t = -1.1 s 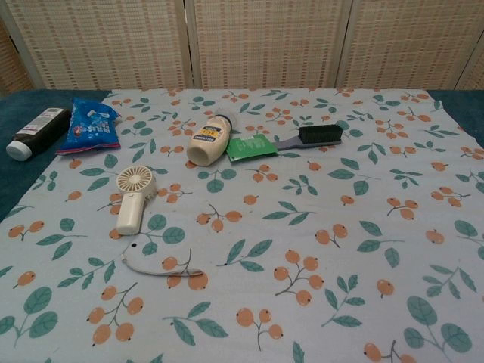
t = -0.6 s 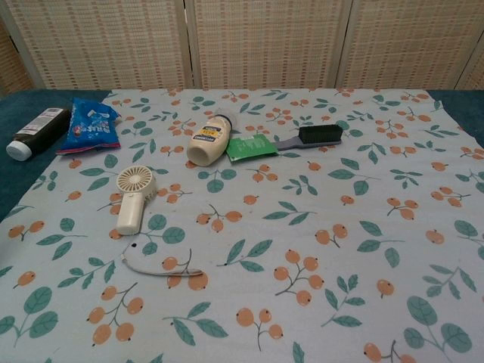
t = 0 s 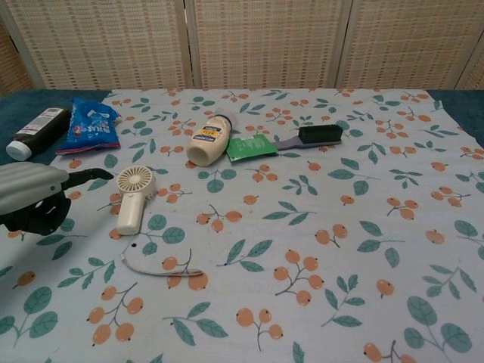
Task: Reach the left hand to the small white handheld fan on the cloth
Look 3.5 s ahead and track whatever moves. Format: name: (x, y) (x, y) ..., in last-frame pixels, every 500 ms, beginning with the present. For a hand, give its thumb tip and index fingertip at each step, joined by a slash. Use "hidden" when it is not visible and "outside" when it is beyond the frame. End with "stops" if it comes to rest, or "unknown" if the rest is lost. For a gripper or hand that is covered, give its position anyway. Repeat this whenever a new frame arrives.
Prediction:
left robot hand: (62, 203)/(113, 177) (71, 217)/(123, 191) (70, 219)/(122, 194) (74, 219)/(126, 194) (76, 221)/(130, 193) (76, 222)/(131, 193) (76, 224)/(131, 195) (68, 184)/(123, 149)

